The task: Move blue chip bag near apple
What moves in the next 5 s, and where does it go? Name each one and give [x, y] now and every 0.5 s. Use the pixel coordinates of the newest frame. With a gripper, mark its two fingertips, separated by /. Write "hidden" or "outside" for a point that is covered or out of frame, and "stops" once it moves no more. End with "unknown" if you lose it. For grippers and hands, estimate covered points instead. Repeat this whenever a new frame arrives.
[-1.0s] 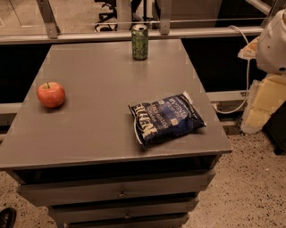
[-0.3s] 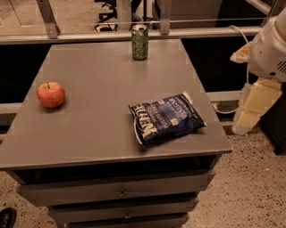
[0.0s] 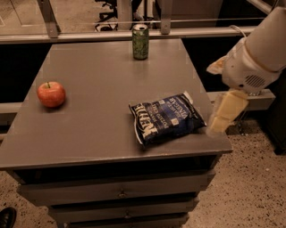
blue chip bag: [166, 119] [165, 120] [164, 122] [162, 116] [163, 108] [156, 99] [133, 91] [114, 82] [99, 73] [90, 72] [85, 74]
robot gripper: [207, 69]/[211, 134] [184, 87]/[183, 140] [172, 99]/[169, 138] [168, 100]/[164, 124] [168, 94]/[164, 111] [162, 85]/[159, 100] [140, 77]/[137, 93] [121, 68]/[119, 83] [107, 60]/[104, 74] [97, 59]/[94, 73] [92, 61]/[89, 75]

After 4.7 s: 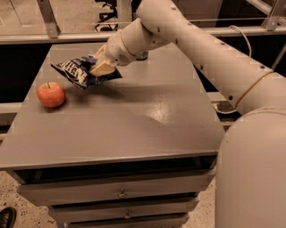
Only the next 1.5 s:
blue chip bag: [86, 72] [84, 75] [82, 77] [82, 77]
robot gripper: [93, 59]/[90, 73] [91, 61]/[88, 76] [88, 58]/[88, 87] [102, 46]/[101, 89]

